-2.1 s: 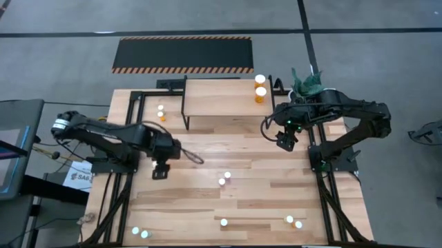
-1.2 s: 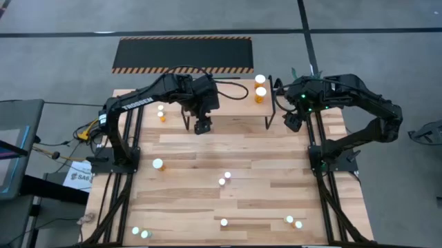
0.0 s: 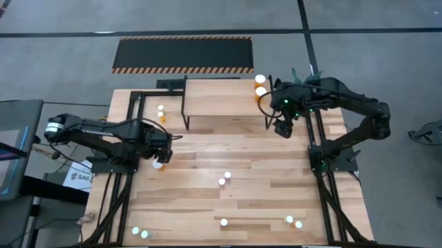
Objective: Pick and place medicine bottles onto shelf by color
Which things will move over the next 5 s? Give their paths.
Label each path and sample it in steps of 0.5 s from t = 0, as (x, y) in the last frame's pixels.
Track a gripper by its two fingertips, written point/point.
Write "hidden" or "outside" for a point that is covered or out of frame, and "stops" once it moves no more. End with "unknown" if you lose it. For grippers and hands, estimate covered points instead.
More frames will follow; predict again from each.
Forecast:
large orange medicine bottle: (159, 165) (159, 165) (159, 165) (159, 165) (159, 165) (159, 165) (160, 164) (163, 164) (179, 151) hidden hidden
robot's left gripper: (148, 157)/(162, 161) (154, 158)/(167, 162) (154, 161)/(166, 168) (154, 163)/(164, 169) (155, 165)/(163, 170) (155, 163)/(164, 169) (155, 163)/(164, 169) (157, 162)/(165, 168) (175, 153)/(182, 157) (193, 121)/(199, 128) (196, 104)/(202, 110)

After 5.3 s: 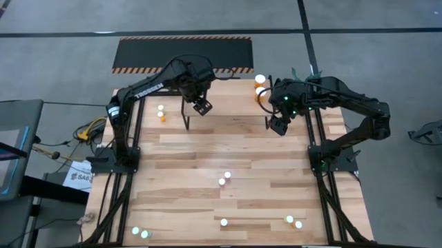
robot's left gripper: (194, 101)/(200, 107) (193, 101)/(199, 107) (193, 100)/(199, 108) (190, 89)/(197, 97) (164, 82)/(173, 91) (159, 94)/(166, 103) (163, 88)/(169, 98) (163, 93)/(169, 103) stops
robot's right gripper: (268, 122)/(274, 109) (267, 121)/(273, 108) (266, 121)/(273, 108) (258, 117)/(264, 104) (213, 113)/(219, 100) (197, 101)/(205, 88) (194, 102)/(201, 90) (192, 105)/(200, 92) (190, 107)/(198, 94) stops

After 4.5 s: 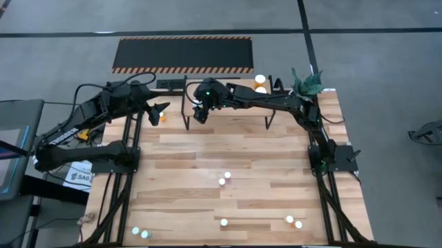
large orange medicine bottle: (198, 105) (198, 105) (198, 105) (198, 105) (199, 105) (209, 103) (237, 105) (254, 107) (256, 107) stops
robot's right gripper: (193, 107)/(199, 96) (193, 107)/(199, 97) (193, 106)/(199, 96) (193, 106)/(199, 96) (194, 106)/(199, 98) (205, 104)/(209, 95) (235, 108)/(239, 100) (251, 105)/(258, 98) (254, 107)/(261, 100) stops

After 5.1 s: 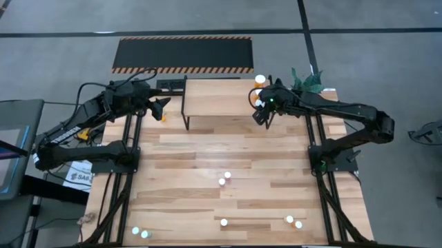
robot's left gripper: (162, 91)/(170, 98) (163, 91)/(170, 98) (163, 91)/(170, 98) (163, 91)/(171, 98) (163, 91)/(171, 98) (163, 91)/(171, 98) (168, 100)/(173, 108) (171, 124)/(171, 134) (173, 154)/(172, 163) (191, 178)/(191, 190) (214, 178)/(217, 191)
robot's right gripper: (255, 107)/(262, 100) (255, 108)/(262, 101) (256, 109)/(263, 102) (256, 108)/(263, 101) (256, 110)/(264, 101) (255, 106)/(265, 95) (250, 121)/(257, 109) (260, 166)/(265, 157) (278, 192)/(281, 177) (285, 200)/(286, 184) (283, 199)/(285, 182)

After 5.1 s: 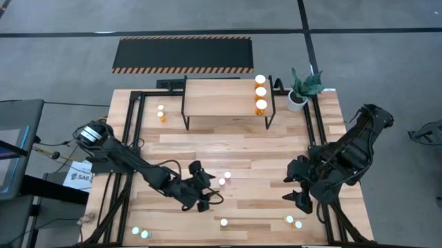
small orange medicine bottle: (296, 225) (296, 225) (296, 225) (296, 225) (296, 225) hidden hidden hidden (288, 185) (259, 138) (249, 112)
robot's left gripper: (216, 178)/(219, 191) (211, 170)/(213, 183) (195, 141)/(198, 154) (183, 119)/(187, 132) (185, 118)/(188, 131) (185, 117)/(188, 130) (186, 118)/(188, 131) (186, 118)/(188, 131) (186, 118)/(188, 131) (187, 117)/(189, 130) (189, 108)/(193, 121)
robot's right gripper: (283, 198)/(284, 181) (296, 210)/(303, 198) (304, 214)/(314, 205) (294, 220)/(303, 211) (294, 232)/(304, 222) (294, 231)/(304, 222) (296, 229)/(301, 224) (302, 223)/(307, 219) (294, 188)/(299, 184) (262, 139)/(265, 135) (247, 109)/(250, 104)

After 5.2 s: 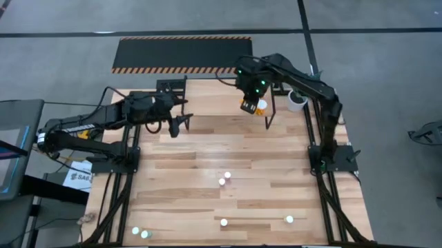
robot's left gripper: (188, 101)/(193, 113) (189, 100)/(195, 111) (191, 100)/(197, 111) (191, 100)/(197, 111) (191, 101)/(197, 112) (192, 102)/(197, 113) (192, 102)/(197, 113) (192, 102)/(197, 113) (193, 102)/(198, 113) (228, 110)/(229, 122) (242, 121)/(242, 122)
robot's right gripper: (247, 104)/(250, 99) (248, 102)/(249, 97) (246, 108)/(247, 102) (247, 109)/(248, 104) (247, 109)/(248, 104) (248, 109)/(248, 103) (249, 107)/(250, 100) (248, 107)/(250, 99) (248, 103)/(250, 95) (267, 90)/(270, 83) (278, 89)/(280, 84)

